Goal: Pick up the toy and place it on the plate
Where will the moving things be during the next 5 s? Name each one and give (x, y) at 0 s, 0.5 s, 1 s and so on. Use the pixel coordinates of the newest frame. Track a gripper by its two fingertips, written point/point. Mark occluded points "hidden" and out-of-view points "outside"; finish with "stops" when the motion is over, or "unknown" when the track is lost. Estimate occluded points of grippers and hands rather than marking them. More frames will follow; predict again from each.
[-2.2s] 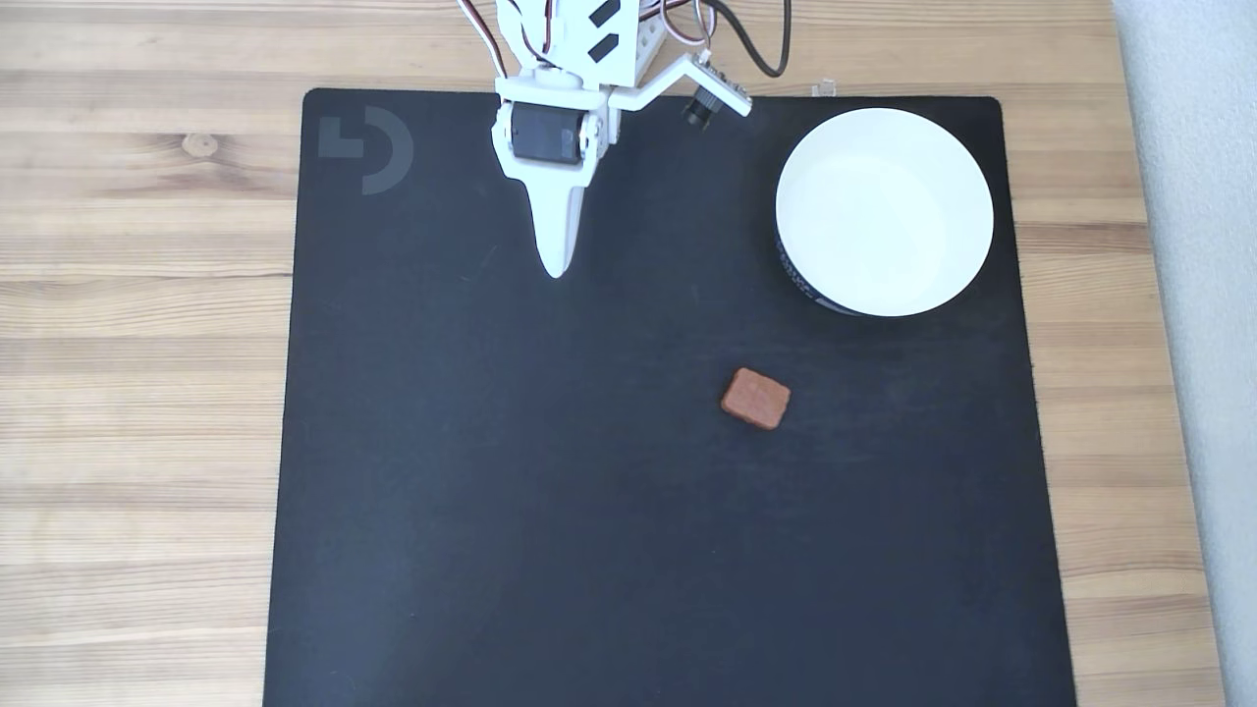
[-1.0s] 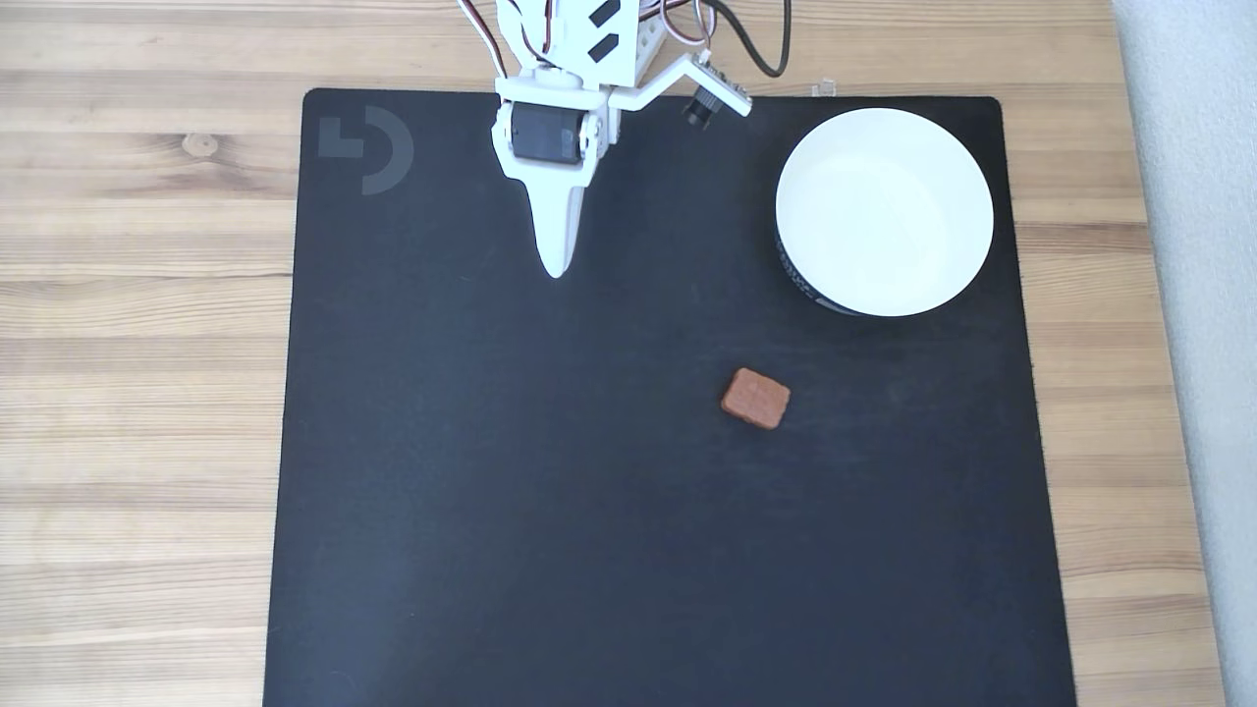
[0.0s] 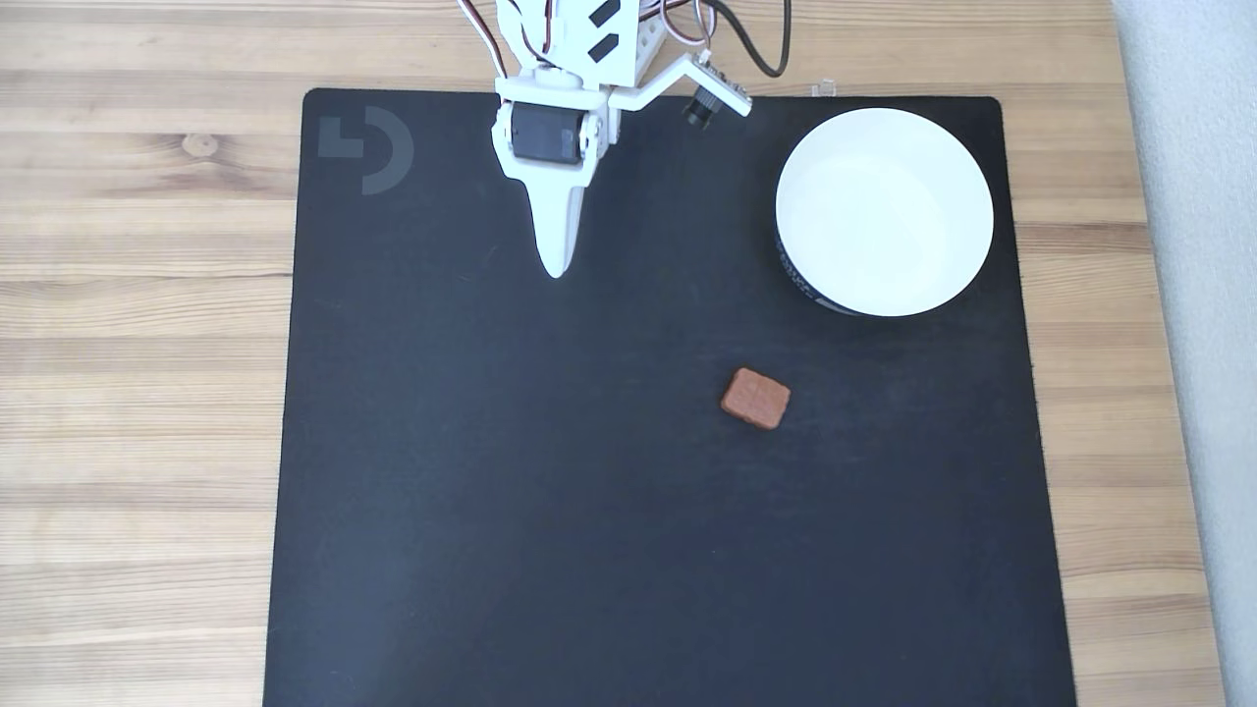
gripper: (558, 276)/(557, 277) (558, 276)/(557, 277) (558, 276)/(557, 277) (558, 276)/(557, 277) (558, 276)/(557, 277) (558, 276)/(557, 277) (558, 276)/(557, 277) (551, 264)/(551, 264) (624, 284)/(624, 285) (704, 362)/(704, 363) (760, 406)/(760, 406)

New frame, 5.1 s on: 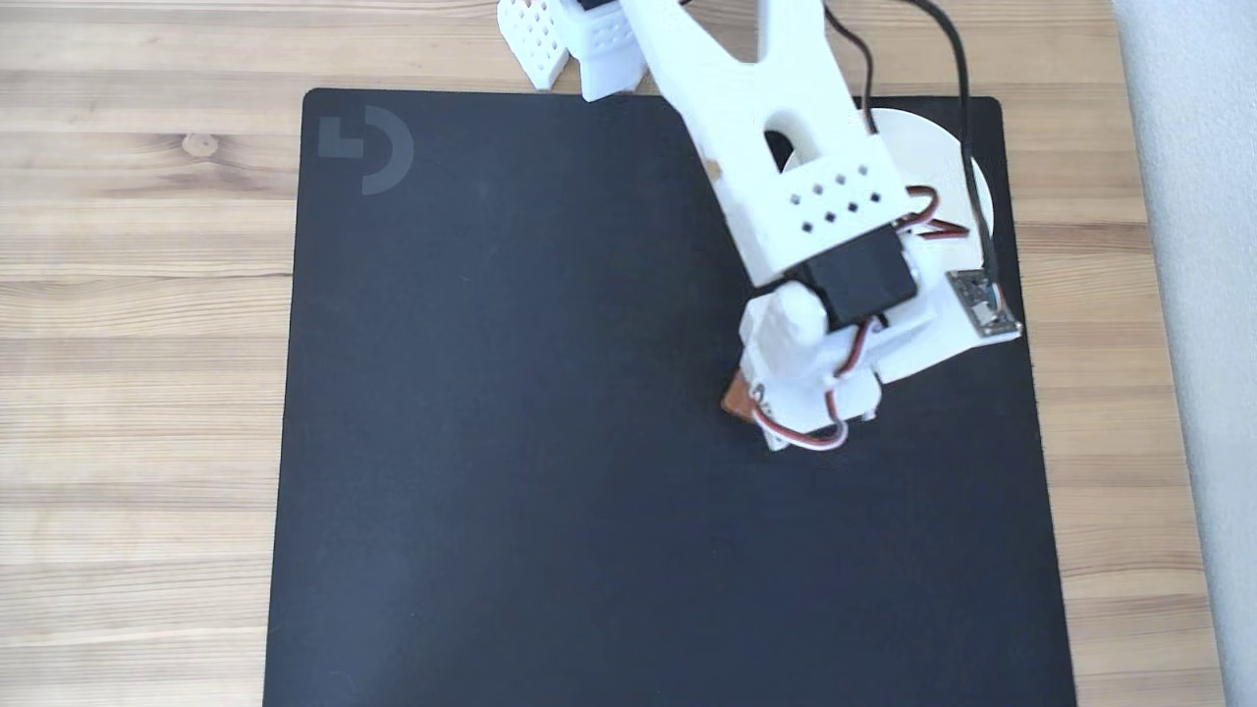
gripper: (773, 405)/(773, 406) (772, 405)/(773, 406) (777, 399)/(777, 400) (765, 383)/(765, 383) (759, 381)/(779, 445) (764, 380)/(765, 450) (763, 380)/(728, 438) (788, 399)/(749, 454) (775, 354)/(737, 408) (779, 353)/(742, 408) (769, 362)/(733, 414)

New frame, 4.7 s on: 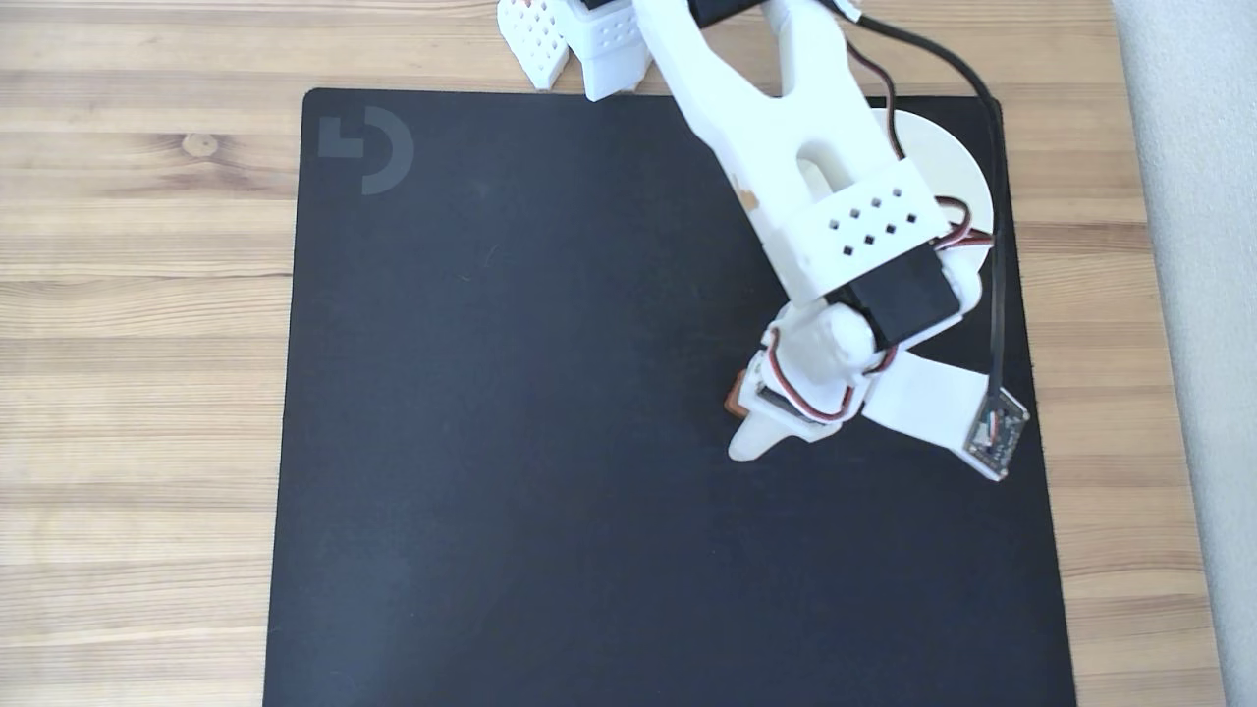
brown toy block: (760, 401) (762, 399) (763, 398) (771, 398) (803, 407) (907, 397) (972, 277) (907, 210) (877, 195) (864, 192) (835, 240)
gripper: (782, 368)/(745, 422) (765, 360)/(729, 411) (764, 361)/(729, 412) (785, 382)/(775, 395) (821, 398)/(811, 412) (948, 382)/(936, 400) (1013, 267)/(1004, 284) (939, 203)/(932, 217) (908, 178)/(903, 192) (888, 185)/(882, 204) (889, 186)/(881, 211)

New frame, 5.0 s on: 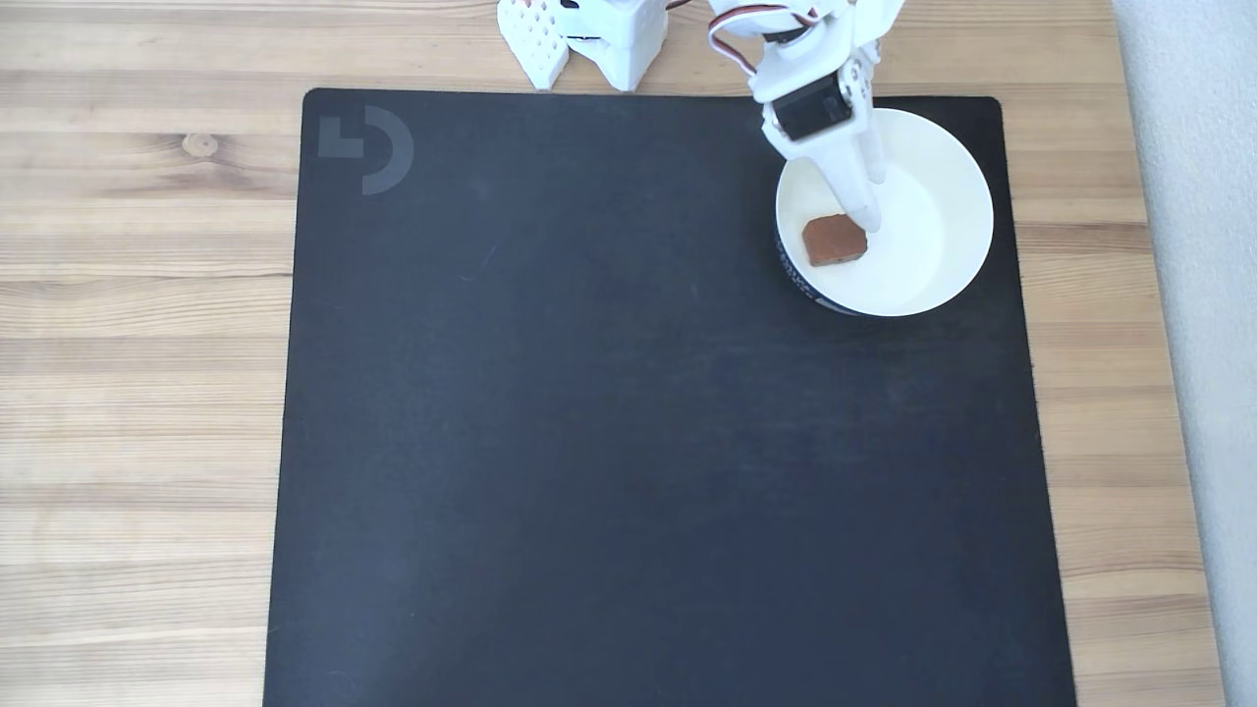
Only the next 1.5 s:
gripper: (889, 186)/(881, 211) (837, 245)/(835, 248) (632, 302)/(632, 302) (557, 282)/(556, 282)

